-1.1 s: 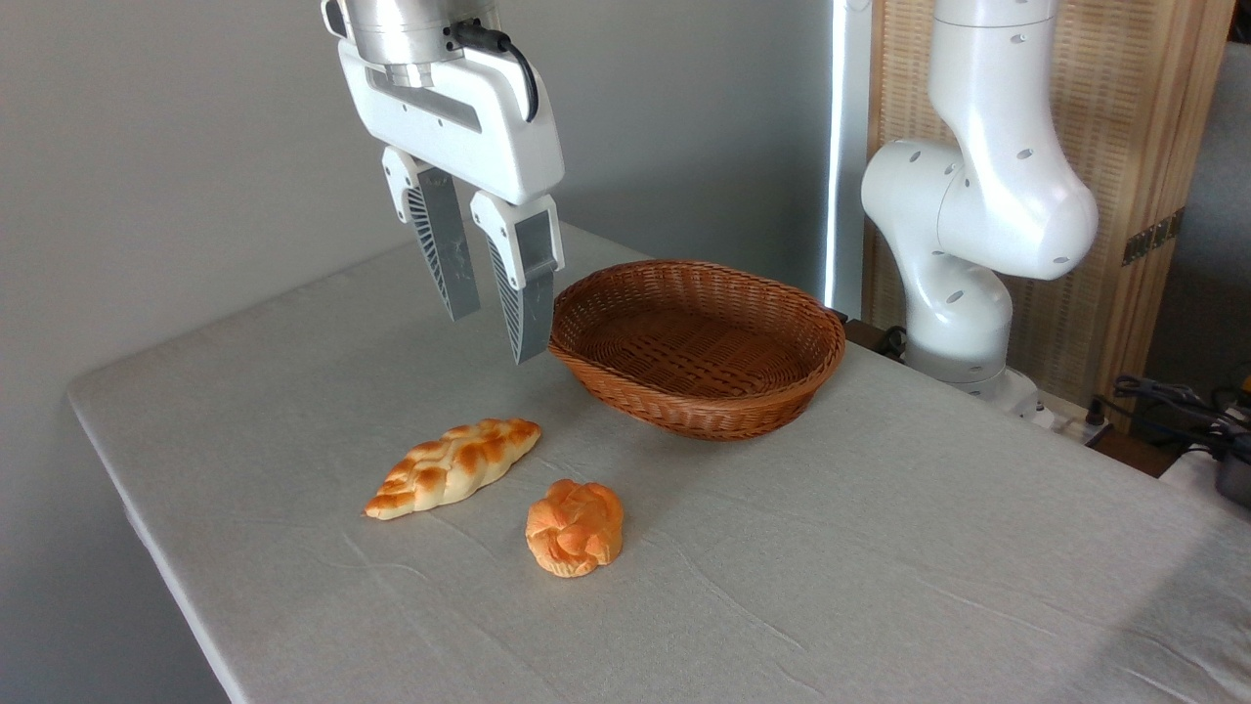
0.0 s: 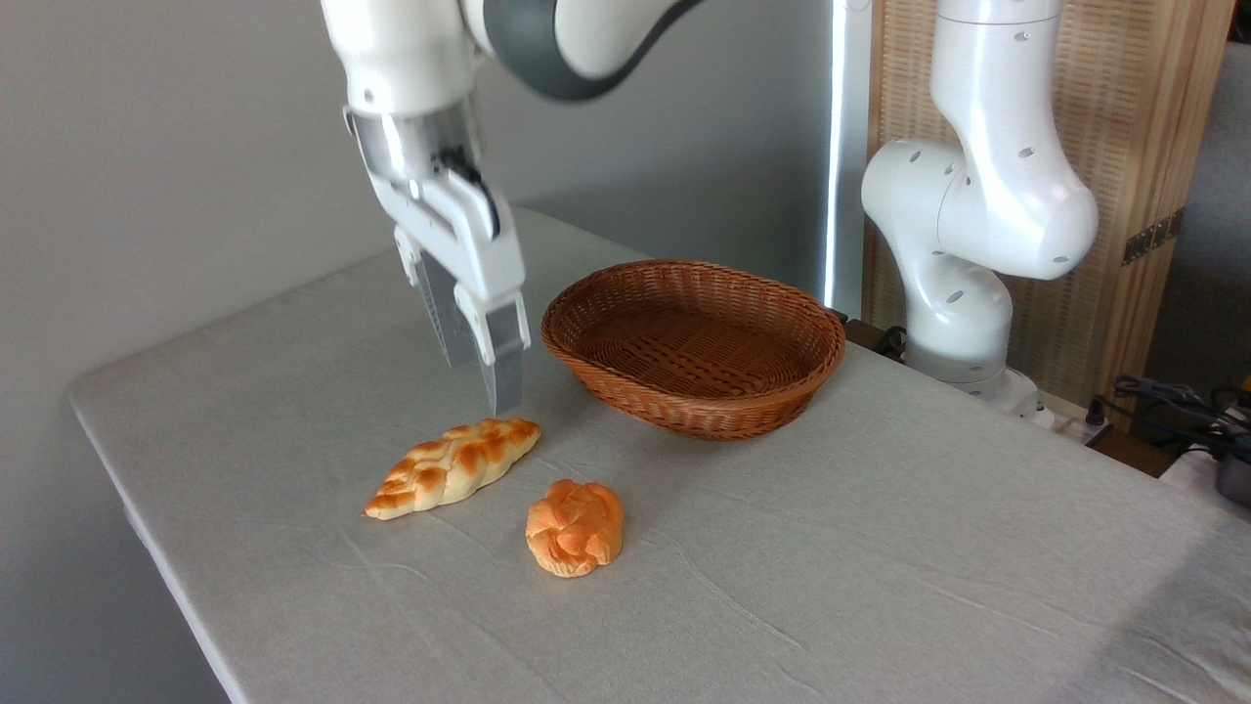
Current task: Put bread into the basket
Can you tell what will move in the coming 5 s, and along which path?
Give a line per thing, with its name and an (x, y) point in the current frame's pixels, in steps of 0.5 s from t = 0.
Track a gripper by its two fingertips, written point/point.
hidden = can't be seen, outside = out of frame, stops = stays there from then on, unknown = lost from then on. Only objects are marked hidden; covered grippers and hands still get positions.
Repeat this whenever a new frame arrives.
long braided bread: (453, 467) (453, 467) (453, 467) (451, 467) (533, 385) (615, 302) (658, 303) (655, 331) (659, 342) (665, 349) (667, 350)
robot gripper: (463, 362)/(508, 411) (461, 415)/(500, 465) (451, 438)/(489, 489) (463, 460)/(483, 481) (541, 377)/(558, 393) (620, 294)/(634, 305) (647, 284)/(669, 300) (618, 280)/(656, 306) (540, 275)/(588, 309) (450, 269)/(507, 311) (428, 281)/(491, 323)

